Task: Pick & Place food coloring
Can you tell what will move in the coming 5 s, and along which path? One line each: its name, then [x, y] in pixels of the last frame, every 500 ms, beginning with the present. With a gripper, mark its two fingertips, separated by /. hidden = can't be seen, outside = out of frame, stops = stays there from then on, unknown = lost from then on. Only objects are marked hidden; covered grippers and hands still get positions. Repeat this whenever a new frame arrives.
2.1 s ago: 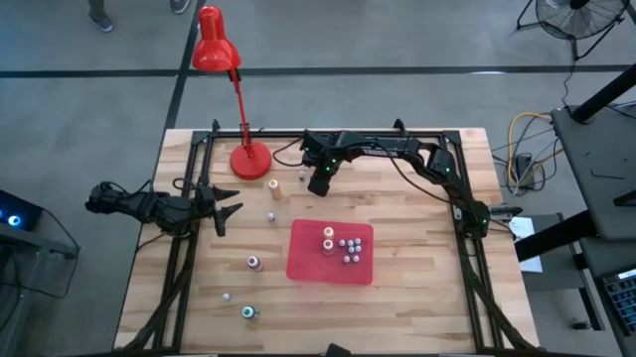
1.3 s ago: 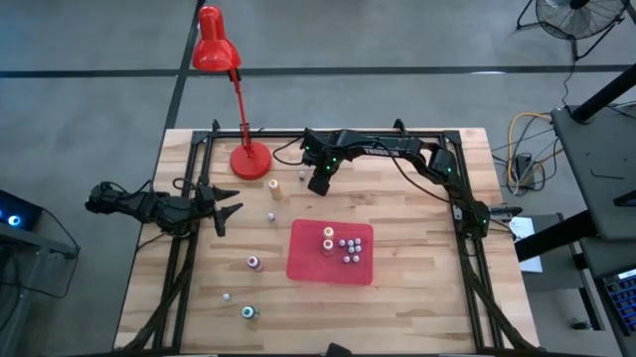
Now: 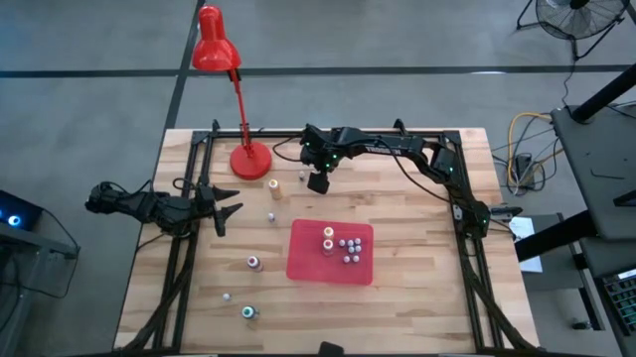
robot's right gripper: [313, 181]/[316, 169] [312, 182]/[316, 170] [311, 180]/[314, 169] [313, 179]/[315, 171] [313, 176]/[314, 174] [313, 175]/[313, 174] [313, 175]/[314, 174] [315, 174]/[315, 174] [321, 168]/[321, 168] [332, 198]/[332, 198] [356, 243]/[356, 243]

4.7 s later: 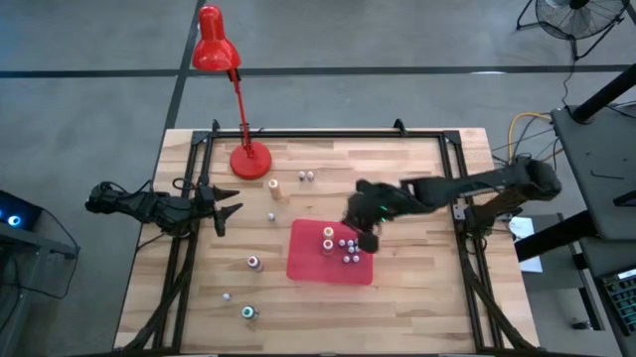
robot's right gripper: [340, 221]/[340, 221] [366, 241]/[366, 241] [378, 218]/[378, 218] [387, 204]/[387, 204] [395, 191]/[395, 191] [407, 178]/[407, 177] [412, 169]/[412, 169] stops

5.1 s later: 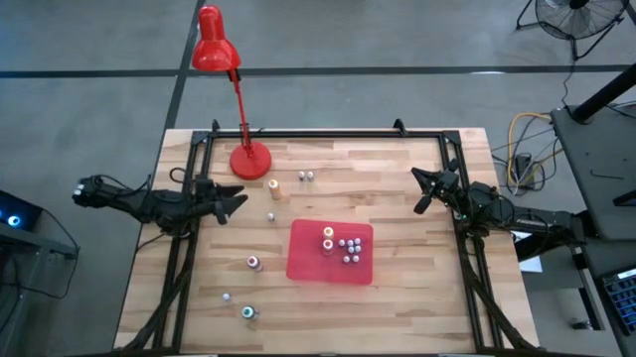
robot's left gripper: [245, 188]/[251, 196] [254, 161]/[267, 172] [295, 145]/[309, 161] [316, 139]/[322, 158] [312, 159]/[316, 176] [312, 166]/[315, 181] [311, 169]/[315, 184] [310, 171]/[314, 184] stops

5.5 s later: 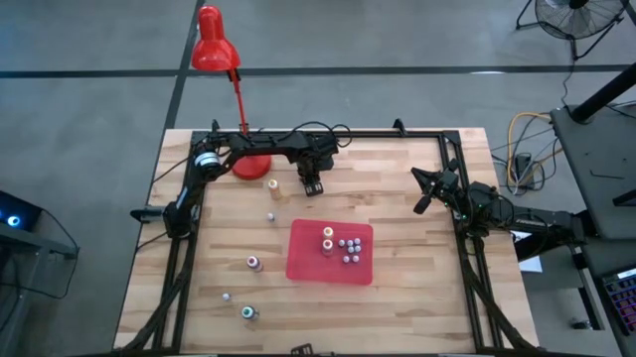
robot's left gripper: [313, 178]/[314, 180] [315, 169]/[316, 172] [317, 165]/[318, 168] [317, 191]/[318, 195] [331, 219]/[331, 222] [337, 237]/[337, 240] [342, 254]/[342, 257] [347, 259]/[346, 262] [352, 265]/[350, 268] stops

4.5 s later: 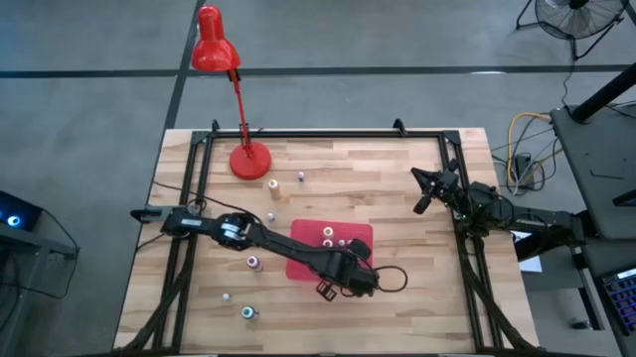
robot's left gripper: [351, 268]/[349, 270] [350, 268]/[348, 270] [351, 266]/[347, 269] [352, 262]/[348, 267] [352, 254]/[349, 259] [350, 223]/[349, 236] [331, 175]/[339, 187] [308, 152]/[319, 160] [301, 163]/[312, 170] [298, 166]/[309, 172] [298, 174]/[308, 180]

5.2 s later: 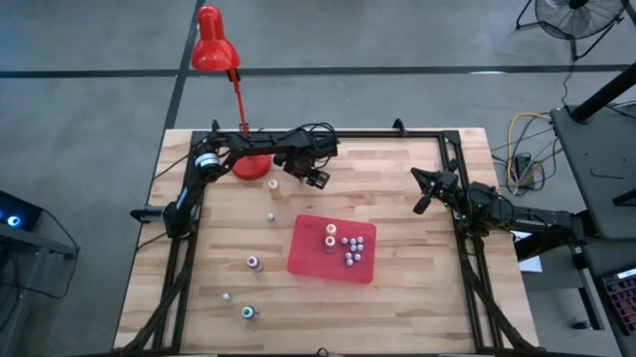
robot's left gripper: [299, 174]/[309, 180] [301, 174]/[306, 177] [302, 176]/[304, 177] [307, 171]/[309, 172] [304, 179]/[305, 182] [312, 214]/[312, 217] [322, 246]/[323, 250] [342, 259]/[342, 263] [340, 261]/[340, 264] stops

